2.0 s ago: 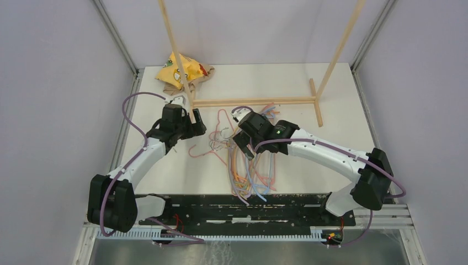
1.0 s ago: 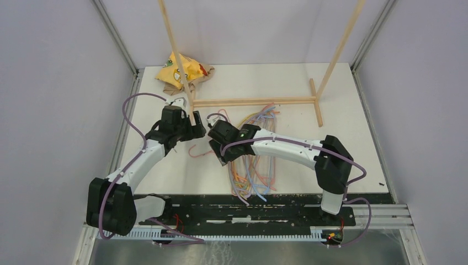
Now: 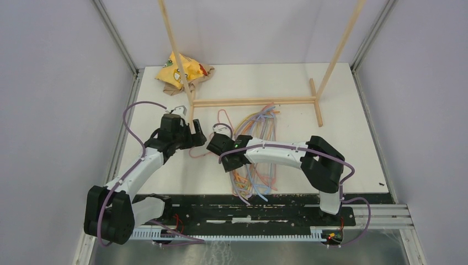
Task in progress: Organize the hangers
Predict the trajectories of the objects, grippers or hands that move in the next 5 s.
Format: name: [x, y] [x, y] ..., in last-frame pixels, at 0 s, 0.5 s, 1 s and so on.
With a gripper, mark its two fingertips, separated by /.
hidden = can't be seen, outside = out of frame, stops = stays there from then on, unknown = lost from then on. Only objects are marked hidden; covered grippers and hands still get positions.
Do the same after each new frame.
purple plastic hanger: [247, 155] [247, 150] [257, 112] [264, 65] [263, 45] [274, 36] [295, 36] [315, 35] [318, 34] [330, 38] [318, 28]
robot's right gripper: [229, 168]/[233, 166] [235, 168]/[235, 168] [241, 140]/[241, 140] [240, 57]/[240, 57] [247, 40]/[247, 40] [257, 32]/[257, 32] [274, 32]/[274, 32] [303, 31]/[303, 31] [309, 40]/[314, 52] [354, 58]/[374, 69] [331, 85]/[347, 89]

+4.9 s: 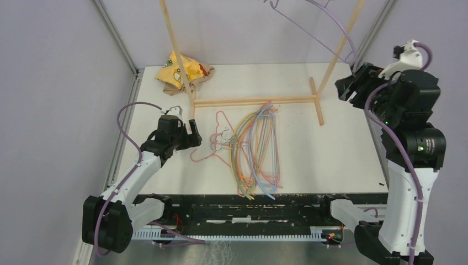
purple plastic hanger: [318, 28] [319, 31] [319, 34] [330, 37] [323, 36] [322, 36] [320, 36] [318, 36] [325, 38] [334, 36] [334, 37]
blue plastic hanger: [263, 152] [263, 152] [263, 152] [263, 152] [263, 149] [250, 124] [226, 83] [220, 44] [233, 34] [259, 32] [270, 30]
robot's right gripper: [338, 80]/[354, 85] [291, 90]/[306, 90] [248, 161]/[259, 155] [245, 170]/[254, 165] [251, 170]/[251, 170] [243, 145]/[243, 145] [189, 100]/[189, 100] [202, 48]/[202, 48] [217, 35]/[217, 35] [248, 29]/[248, 29] [261, 37]/[270, 45]

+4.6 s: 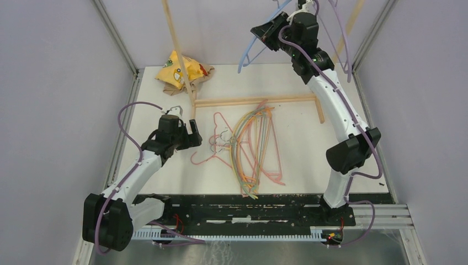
purple plastic hanger: [337, 36] [333, 37] [328, 38] [322, 37] [322, 37] [323, 38] [325, 39] [326, 39] stops
blue plastic hanger: [265, 31] [271, 29] [277, 28] [282, 36] [274, 38] [273, 37] [271, 30] [271, 33] [271, 36] [274, 38] [280, 36]
green plastic hanger: [248, 153] [248, 153] [248, 153] [248, 153] [248, 153] [248, 153] [244, 141] [226, 116] [207, 91] [204, 59] [217, 38]
robot's right gripper: [252, 30]/[253, 31] [268, 38]/[279, 46] [271, 58]/[285, 58] [234, 165]/[242, 160] [231, 172]/[238, 168] [232, 170]/[235, 168] [236, 162]/[236, 162] [218, 143]/[218, 143] [184, 124]/[184, 124] [190, 64]/[190, 64] [203, 42]/[203, 42]

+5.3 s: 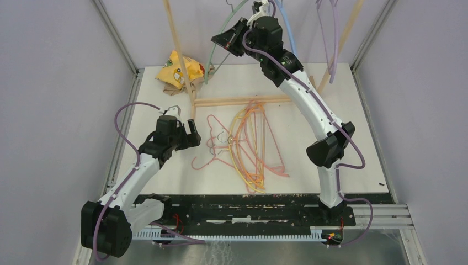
purple plastic hanger: [329, 38] [329, 38] [331, 38] [330, 34] [337, 29] [335, 30] [339, 30] [335, 35] stops
blue plastic hanger: [282, 35] [287, 35] [296, 36] [298, 32] [300, 32] [306, 32] [311, 34] [324, 35] [326, 34] [323, 33] [319, 32]
green plastic hanger: [224, 35] [235, 35] [234, 52] [230, 58] [240, 53] [238, 45] [240, 37] [253, 35] [261, 34] [265, 34] [269, 34]
robot's right gripper: [214, 38]/[214, 38] [223, 36]/[223, 36] [220, 54]/[220, 54] [216, 64]/[216, 64] [230, 63]/[230, 63] [229, 55]/[229, 55] [231, 44]/[231, 44] [241, 40]/[241, 40] [255, 37]/[257, 42] [276, 46]/[290, 53] [285, 41]/[285, 41]

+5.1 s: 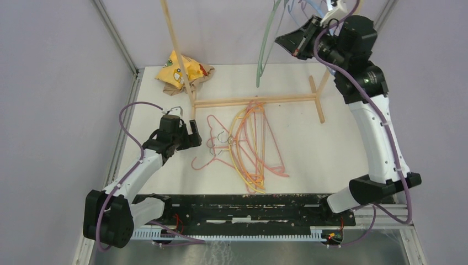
purple plastic hanger: [333, 35] [333, 31] [334, 29] [334, 29] [335, 29] [339, 29] [342, 28] [344, 27] [345, 30] [345, 34] [343, 35]
blue plastic hanger: [319, 31] [327, 33] [323, 34] [326, 32] [327, 29] [332, 27] [335, 27] [338, 26] [341, 30] [341, 34] [339, 36]
green plastic hanger: [270, 34] [268, 35] [272, 35] [280, 35] [297, 27] [312, 25] [322, 25] [332, 26] [337, 30] [337, 34] [336, 36]
robot's right gripper: [277, 39]/[277, 39] [231, 33]/[231, 33] [222, 24]/[225, 23] [255, 12]/[262, 11] [281, 12]/[290, 12] [322, 12]/[330, 14] [339, 18]/[351, 21] [325, 28]/[344, 29] [265, 95]/[279, 90] [235, 150]/[244, 145] [237, 161]/[241, 160]

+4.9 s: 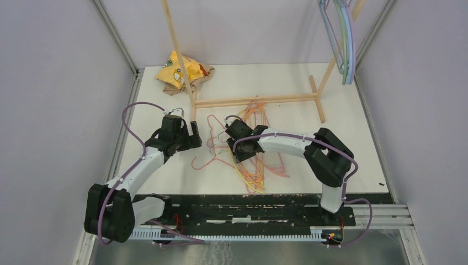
purple plastic hanger: [343, 35] [341, 36] [338, 36] [335, 35] [334, 33] [335, 32] [335, 31] [334, 32] [334, 33] [335, 34] [343, 35]
orange plastic hanger: [251, 146] [249, 131] [239, 83] [237, 41] [242, 39] [244, 39] [253, 36] [283, 35] [299, 35] [308, 38] [306, 36]
robot's left gripper: [182, 145]/[201, 141] [181, 144]/[200, 140] [181, 138]/[200, 134] [182, 131]/[202, 127] [182, 133]/[201, 130] [181, 136]/[200, 133] [181, 136]/[200, 133] [180, 137]/[200, 133] [180, 140]/[200, 136] stops
robot's right gripper: [237, 161]/[243, 158] [241, 156]/[241, 156] [224, 108]/[224, 108] [223, 45]/[223, 45] [228, 44]/[228, 44] [229, 44]/[229, 44] [238, 35]/[238, 35] [263, 34]/[263, 34] [296, 33]/[296, 34] [295, 30]/[307, 38] [307, 37]/[324, 38]

